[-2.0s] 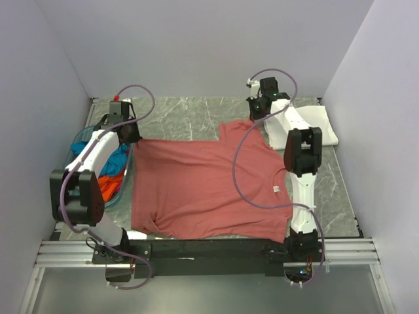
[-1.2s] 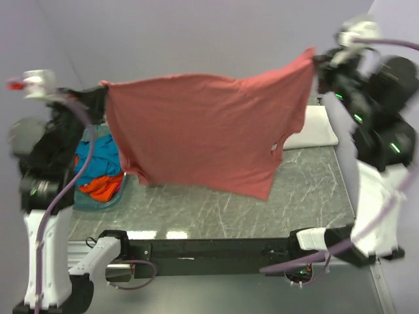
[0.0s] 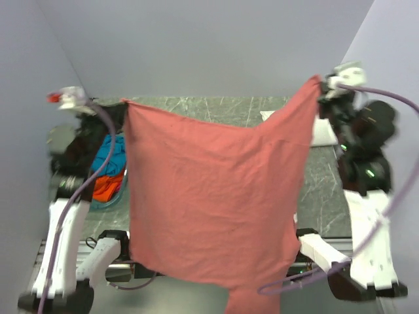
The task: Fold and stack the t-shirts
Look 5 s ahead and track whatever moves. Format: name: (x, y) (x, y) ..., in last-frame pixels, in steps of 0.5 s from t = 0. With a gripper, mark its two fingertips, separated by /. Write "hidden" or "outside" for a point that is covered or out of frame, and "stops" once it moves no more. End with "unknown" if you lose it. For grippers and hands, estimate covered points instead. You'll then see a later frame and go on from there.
salmon red t-shirt: (218, 195) (213, 183) (211, 177) (211, 178) (211, 179) (211, 180) (211, 180) (211, 181) (211, 182) stops
robot's left gripper: (126, 102)/(126, 102) (151, 119)/(151, 119) (154, 109)/(154, 109) (154, 111)/(154, 111) (152, 111)/(152, 111) (151, 111)/(151, 111) (151, 113)/(151, 113) (150, 113)/(150, 113) (151, 122)/(151, 122) (151, 121)/(151, 121) (150, 119)/(150, 119)
robot's right gripper: (319, 81)/(319, 81) (268, 101)/(268, 101) (266, 89)/(266, 89) (263, 105)/(263, 105) (262, 106)/(262, 106) (262, 117)/(262, 117) (265, 118)/(265, 118) (267, 119)/(267, 119) (267, 126)/(267, 126) (267, 131)/(267, 131) (268, 133)/(268, 133)

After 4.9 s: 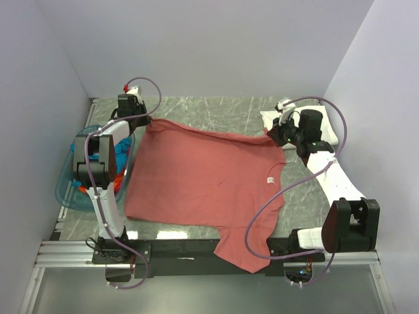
robot's left gripper: (150, 119)/(150, 119) (149, 120)/(149, 120) (150, 111)/(150, 111) (151, 116)/(153, 116) (151, 117)/(152, 118) (150, 120)/(151, 121) (149, 122)/(151, 123) (147, 124)/(149, 124) (147, 126)/(149, 126) stops
robot's right gripper: (268, 133)/(268, 133) (271, 134)/(271, 134) (270, 134)/(270, 134) (270, 134)/(270, 134) (270, 134)/(270, 134) (271, 137)/(271, 137) (271, 141)/(271, 141) (272, 146)/(272, 146) (271, 152)/(271, 152) (270, 155)/(270, 155) (270, 157)/(270, 157)

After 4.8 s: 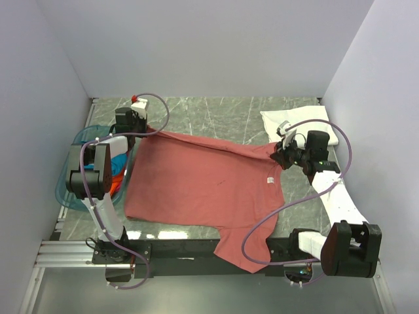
robot's left gripper: (145, 127)/(147, 127) (143, 127)/(147, 128) (136, 119)/(143, 121) (123, 105)/(138, 105) (116, 108)/(132, 108) (122, 133)/(138, 134) (123, 144)/(139, 145) stops
robot's right gripper: (270, 155)/(270, 155) (270, 157)/(270, 157) (270, 157)/(270, 157) (270, 161)/(270, 161) (270, 170)/(270, 170) (268, 173)/(268, 173) (267, 176)/(267, 176) (264, 182)/(264, 182) (262, 193)/(263, 189) (254, 163)/(257, 160) (249, 164)/(253, 162)

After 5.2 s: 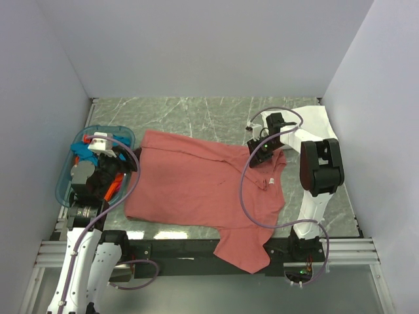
robot's right gripper: (250, 166)/(254, 165) (251, 166)/(251, 166) (248, 166)/(248, 166) (225, 187)/(226, 186) (247, 166)/(249, 164) (281, 156)/(287, 155) (279, 153)/(288, 153) (277, 154)/(287, 155) (275, 155)/(281, 156) (277, 156)/(277, 156) (281, 142)/(281, 142)

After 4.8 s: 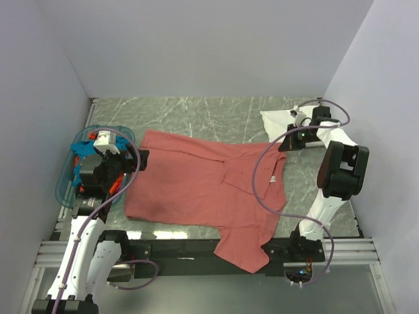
salmon red t-shirt: (212, 188) (219, 179) (225, 172) (231, 167) stops
robot's left gripper: (127, 151)/(148, 150) (127, 151)/(148, 151) (128, 151)/(148, 151) (129, 152)/(149, 151) (158, 172)/(173, 166) (166, 214)/(181, 201) (163, 215)/(175, 197) (161, 213)/(170, 198) (158, 208)/(162, 201) (153, 209)/(158, 200) (157, 213)/(159, 208)
robot's right gripper: (279, 150)/(279, 150) (281, 128)/(281, 128) (282, 119)/(282, 119) (282, 114)/(287, 113) (277, 135)/(286, 127) (258, 193)/(261, 182) stops

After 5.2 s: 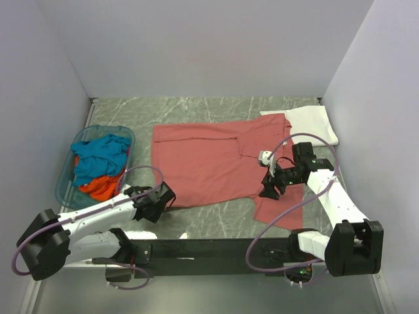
robot's left gripper: (157, 215)/(161, 208) (159, 212)/(164, 204) (159, 213)/(164, 205) (157, 211)/(167, 197) (164, 206)/(174, 197) (168, 202)/(172, 198) (169, 195)/(169, 194) (164, 195)/(164, 195) stops
robot's right gripper: (259, 195)/(261, 184) (259, 196)/(261, 185) (259, 196)/(261, 185) (261, 196)/(263, 185) (261, 197)/(263, 186) (262, 197)/(264, 186) (262, 198)/(264, 187) (275, 202)/(276, 191) (289, 221)/(287, 210) (282, 219)/(281, 215) (274, 200)/(274, 200)

